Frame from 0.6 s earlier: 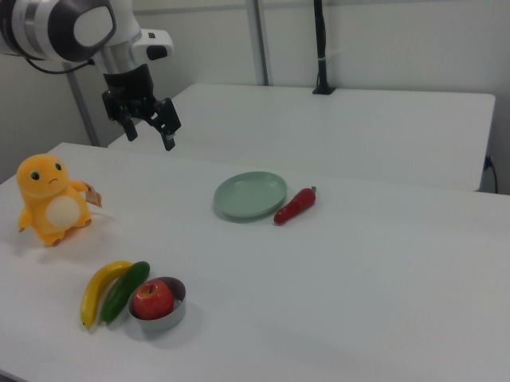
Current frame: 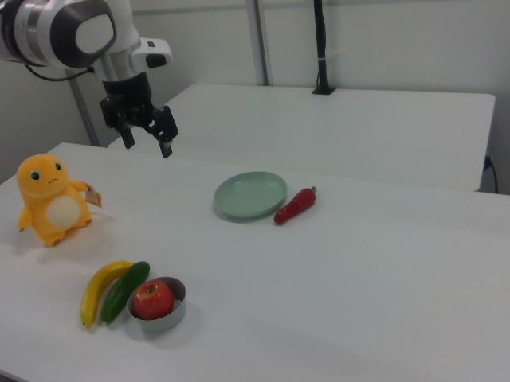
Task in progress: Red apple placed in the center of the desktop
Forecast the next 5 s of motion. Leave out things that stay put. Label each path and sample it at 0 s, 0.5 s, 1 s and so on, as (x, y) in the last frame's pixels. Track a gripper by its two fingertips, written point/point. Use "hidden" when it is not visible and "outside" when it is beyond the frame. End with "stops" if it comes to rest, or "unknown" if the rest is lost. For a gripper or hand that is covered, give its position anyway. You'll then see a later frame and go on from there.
red apple: (153, 301) (153, 301) (153, 301) (153, 301) (153, 301) (150, 287) (147, 271) (145, 255) (168, 234) (191, 214) (201, 221)
gripper: (167, 156)/(133, 147) (155, 210)/(113, 205) (161, 263)/(117, 261) (169, 293)/(127, 293) (174, 297)/(133, 298) (171, 298)/(139, 300) (172, 296)/(140, 297) (160, 249)/(127, 249) (166, 208)/(133, 207) (206, 206)/(176, 205) (222, 234)/(194, 232)

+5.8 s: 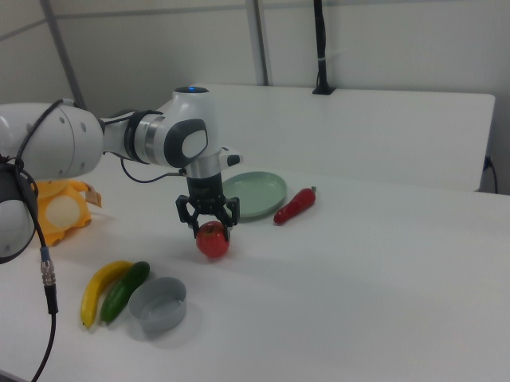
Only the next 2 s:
gripper: (227, 239)/(200, 237) (232, 239)/(197, 237) (233, 236)/(199, 234) (219, 185)/(184, 182) (172, 157)/(135, 152)

